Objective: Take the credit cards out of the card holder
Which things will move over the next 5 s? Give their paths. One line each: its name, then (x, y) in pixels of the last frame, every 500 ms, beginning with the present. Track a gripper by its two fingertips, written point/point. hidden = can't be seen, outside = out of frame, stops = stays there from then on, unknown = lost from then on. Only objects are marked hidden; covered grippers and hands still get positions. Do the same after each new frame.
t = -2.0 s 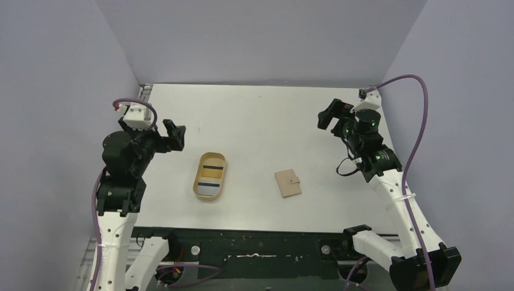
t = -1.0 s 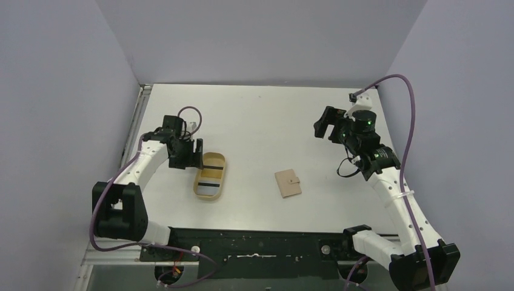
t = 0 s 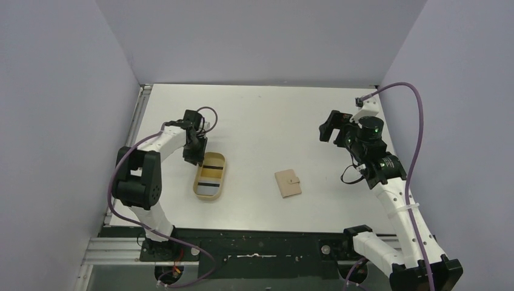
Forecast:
tan oval tray: (210, 175) (213, 170) (233, 146) (246, 149) (248, 146) stops
beige card holder: (288, 183) (288, 183) (288, 183) (288, 183) (288, 183) (288, 183) (288, 183) (288, 184) (286, 186) (282, 175) (284, 165)
robot's left gripper: (198, 165)/(201, 165) (205, 158)/(205, 158) (231, 130)/(231, 130) (251, 134)/(251, 134) (258, 132)/(258, 132) (266, 120)/(269, 138) (252, 80)/(263, 97) (231, 110)/(248, 125) (249, 179)/(264, 185) (258, 167)/(273, 169) (265, 163)/(275, 163)
robot's right gripper: (321, 126)/(344, 131) (322, 128)/(346, 132) (322, 130)/(346, 134) (309, 153)/(330, 155) (298, 165)/(319, 166) (294, 170)/(315, 169) (284, 180)/(303, 176) (287, 180)/(296, 178) (288, 178)/(288, 178) (288, 162)/(288, 162) (290, 157)/(290, 157)

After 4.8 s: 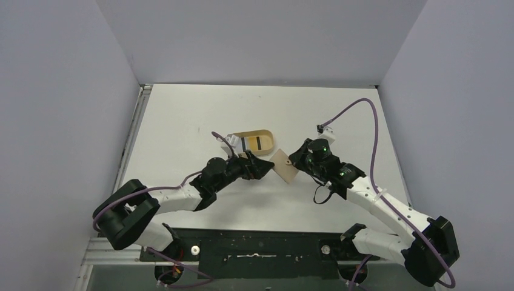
beige card holder: (284, 166) (284, 164) (277, 166) (265, 163) (264, 162) (265, 162) stops
robot's left gripper: (260, 162)/(273, 163) (279, 161)/(279, 161) (273, 159)/(273, 160) (255, 156)/(255, 156) (257, 156)/(257, 156) (259, 154)/(259, 154) stops
robot's right gripper: (290, 157)/(290, 157) (290, 156)/(290, 156) (288, 140)/(298, 151) (265, 158)/(283, 152) (272, 157)/(289, 154) (276, 154)/(286, 153) (274, 150)/(285, 149) (270, 152)/(279, 151) (276, 145)/(281, 145) (279, 138)/(283, 139) (273, 143)/(277, 143)

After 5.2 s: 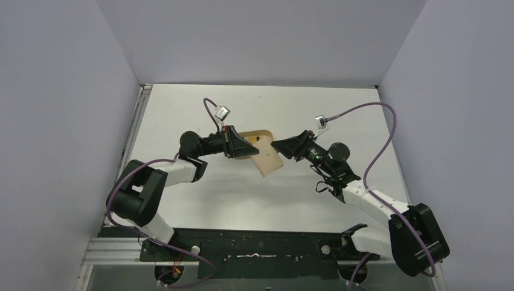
beige card holder: (267, 158) (266, 159) (264, 157) (257, 161) (264, 177) (271, 187) (284, 186) (282, 185) (279, 185) (278, 182) (274, 174)
robot's left gripper: (259, 150)/(259, 150) (259, 152)/(259, 152) (257, 149)/(257, 150) (252, 148)/(252, 149) (243, 164)/(247, 161) (244, 182)/(255, 179) (253, 189)/(262, 186) (266, 188)/(269, 185) (263, 190)/(263, 189) (262, 186)/(262, 186) (261, 173)/(261, 173)
robot's right gripper: (272, 143)/(276, 143) (273, 145)/(276, 145) (267, 143)/(269, 143) (260, 144)/(260, 144) (270, 158)/(270, 158) (281, 171)/(281, 172) (300, 174)/(300, 174) (297, 176)/(297, 176) (294, 175)/(294, 175) (291, 175)/(294, 178) (274, 153)/(291, 157)

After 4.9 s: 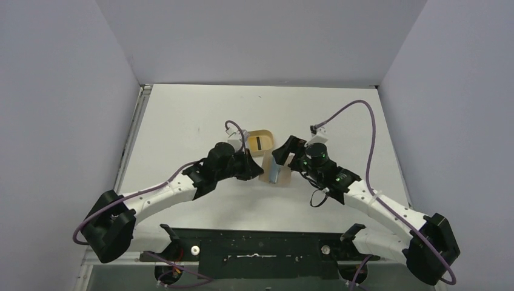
beige card holder: (275, 170) (267, 192) (265, 196) (269, 194) (270, 190) (268, 187) (264, 186) (262, 188) (267, 182) (267, 177) (264, 173)
robot's left gripper: (263, 171)/(263, 171) (250, 189)/(250, 189) (246, 197)/(246, 197) (252, 194)/(252, 194) (253, 193)/(253, 193) (250, 191)/(250, 191) (246, 189)/(246, 189) (245, 194)/(245, 194) (255, 183)/(255, 183) (256, 179)/(256, 179) (255, 175)/(255, 175)
robot's right gripper: (274, 152)/(290, 158) (277, 163)/(296, 165) (257, 178)/(271, 181) (253, 185)/(266, 188) (255, 188)/(268, 191) (250, 183)/(263, 186) (250, 180)/(259, 184) (252, 189)/(266, 192) (257, 185)/(273, 187) (254, 175)/(268, 178) (255, 173)/(263, 177)

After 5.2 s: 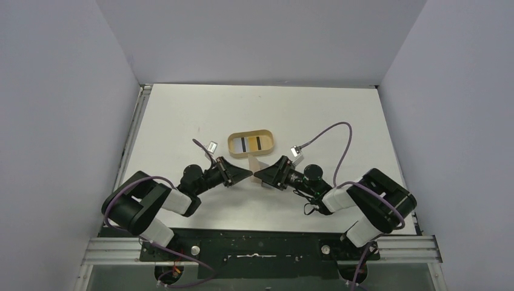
beige card holder: (262, 172) (259, 172) (256, 172) (256, 171) (255, 175) (256, 180) (253, 184) (251, 184) (247, 182) (245, 182) (246, 186)
robot's left gripper: (252, 172)/(252, 172) (249, 168)/(249, 168) (244, 172)/(244, 172) (243, 180)/(243, 180) (243, 185)/(243, 185) (243, 187)/(243, 187) (244, 188)/(244, 188) (239, 191)/(239, 191) (238, 196)/(238, 196) stops
robot's right gripper: (255, 174)/(260, 179) (247, 173)/(250, 177) (249, 174)/(251, 178) (250, 172)/(252, 177) (248, 177)/(250, 181) (245, 185)/(253, 186) (238, 189)/(243, 193) (241, 187)/(246, 191) (240, 183)/(243, 187) (237, 185)/(240, 189) (235, 190)/(240, 192)

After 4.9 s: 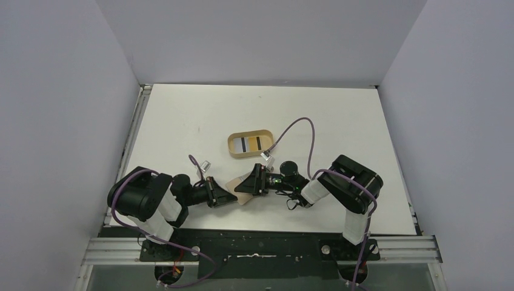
beige card holder: (246, 186) (247, 186) (250, 188) (253, 191) (255, 192) (255, 191) (255, 189) (255, 188) (255, 187) (255, 184) (255, 181)
silver credit card: hidden hidden hidden hidden (256, 184) (250, 164) (244, 143) (241, 143) stops
robot's left gripper: (237, 198)/(237, 198) (237, 198)/(237, 198) (238, 199)/(238, 199) (237, 199)/(237, 199) (237, 199)/(237, 199) (238, 199)/(238, 199) (237, 197)/(237, 197) (237, 197)/(237, 197) (237, 196)/(237, 196) (238, 191)/(238, 191) (238, 186)/(238, 186)
robot's right gripper: (235, 190)/(240, 193) (236, 188)/(240, 191) (244, 186)/(247, 190) (246, 189)/(248, 191) (263, 188)/(263, 188) (263, 144)/(263, 144) (244, 141)/(244, 141) (237, 147)/(237, 147) (230, 139)/(240, 141) (259, 150)/(275, 149) (273, 175)/(288, 175)

